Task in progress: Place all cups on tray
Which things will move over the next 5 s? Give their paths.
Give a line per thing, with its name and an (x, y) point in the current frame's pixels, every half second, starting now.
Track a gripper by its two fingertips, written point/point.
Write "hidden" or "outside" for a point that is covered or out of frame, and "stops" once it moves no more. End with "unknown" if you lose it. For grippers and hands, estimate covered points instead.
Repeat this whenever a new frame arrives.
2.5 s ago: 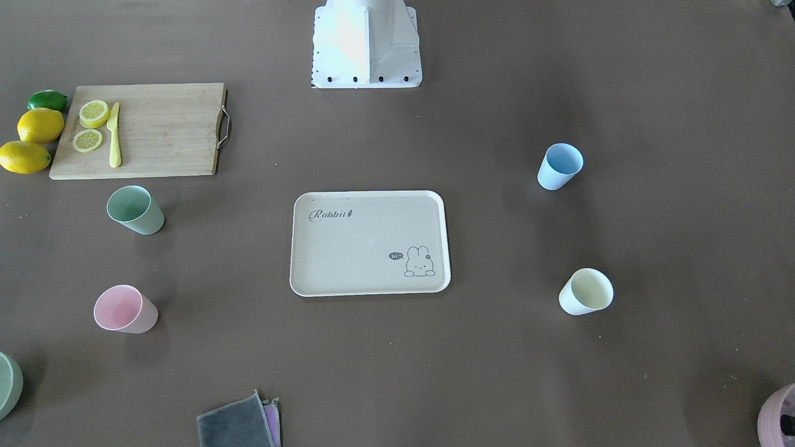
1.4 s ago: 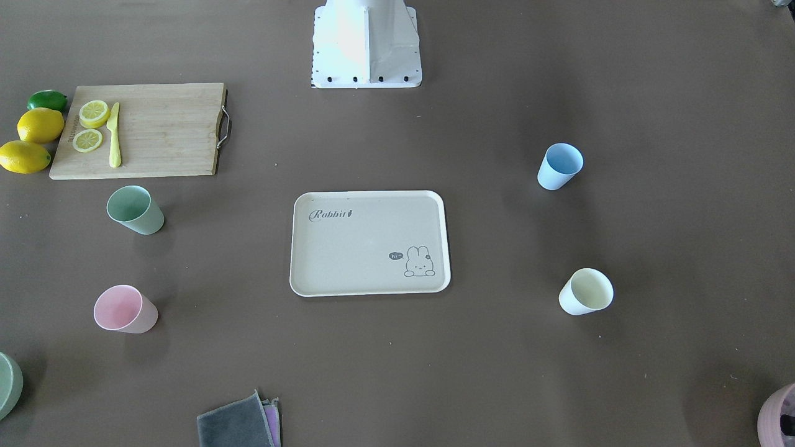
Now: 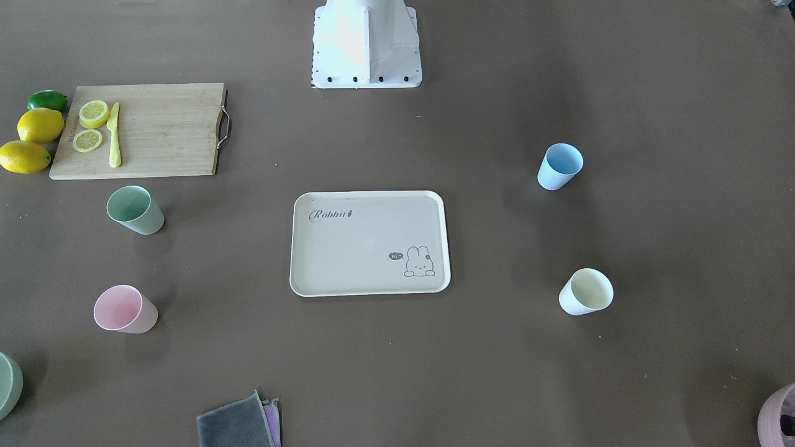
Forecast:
green cup: (135, 210) (135, 210) (135, 210) (135, 210) (139, 210) (197, 207) (255, 205) (313, 202) (323, 201) (326, 204) (318, 215)
blue cup: (560, 166) (560, 166) (560, 166) (560, 166) (560, 166) (560, 166) (560, 166) (560, 166) (508, 174) (454, 186) (409, 205)
robot's left gripper: outside outside outside/(762, 129) (757, 149)/(717, 140) (739, 153)/(700, 144) (675, 156)/(639, 151) (607, 158)/(576, 154) (581, 174)/(559, 171) (545, 177)/(544, 177) (468, 192)/(467, 192) (426, 210)/(424, 210)
robot's right gripper: outside (45, 192)/outside (103, 206)/(57, 214) (124, 215)/(84, 223) (124, 214)/(97, 220) (133, 212)/(132, 213) (216, 213)/(215, 214) (294, 206)/(292, 206) (317, 194)/(316, 194) (308, 204)/(306, 204) (313, 208)/(295, 209)

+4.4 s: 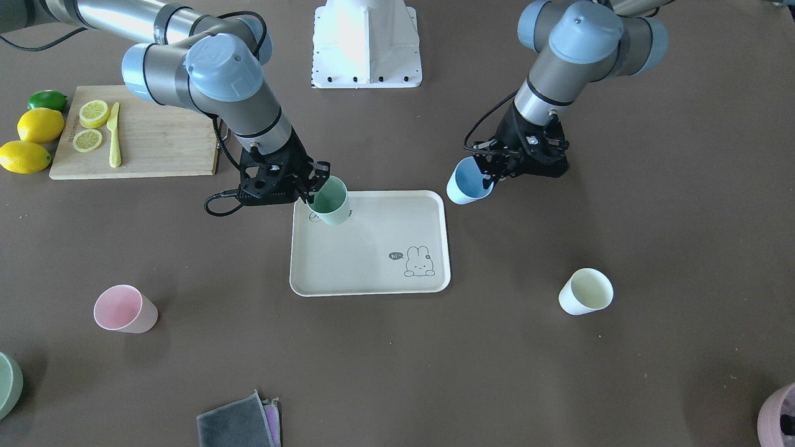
green cup: (329, 200) (319, 213) stops
blue cup: (470, 180) (416, 201) (405, 208) stops
pink cup: (125, 309) (125, 309) (125, 309) (125, 309) (125, 309) (125, 309) (133, 308) (210, 292) (267, 278) (296, 267) (325, 256)
cream cup: (586, 292) (586, 292) (586, 292) (586, 292) (586, 292) (586, 292) (586, 292) (586, 292) (570, 290) (529, 285) (489, 280)
robot's left gripper: (490, 187)/(489, 187) (432, 207)/(431, 207) (420, 212)/(418, 212) (432, 217)/(414, 216) (503, 227)/(455, 225) (580, 240)/(528, 236) (635, 267)/(583, 264) (665, 301)/(616, 300) (643, 299)/(598, 296) (606, 294)/(589, 293) (521, 286)/(519, 286)
robot's right gripper: (311, 200)/(310, 200) (309, 208)/(299, 209) (297, 210)/(255, 212) (182, 237)/(130, 244) (119, 286)/(64, 287) (114, 307)/(62, 307) (121, 303)/(94, 303) (180, 296)/(178, 296) (266, 272)/(265, 272) (303, 256)/(302, 256) (316, 247)/(307, 247)

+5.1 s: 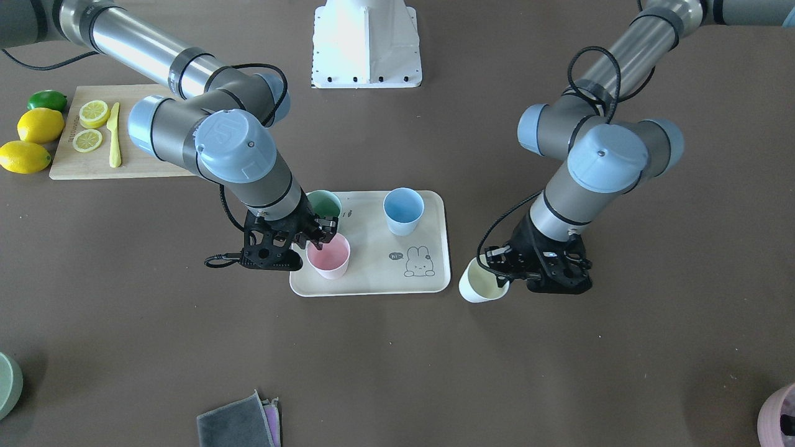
cream cup: (484, 279) (423, 254) (397, 243) stops
robot's left gripper: (507, 284)/(506, 284) (431, 255)/(429, 255) (433, 245)/(411, 243) (553, 242)/(506, 234) (702, 208)/(653, 196) (761, 167)/(715, 158) (783, 154)/(738, 149) (787, 150)/(744, 147) stops
robot's right gripper: (317, 247)/(306, 246) (312, 245)/(268, 243) (267, 245)/(219, 243) (209, 257)/(159, 254) (85, 239)/(32, 244) outside outside outside stops

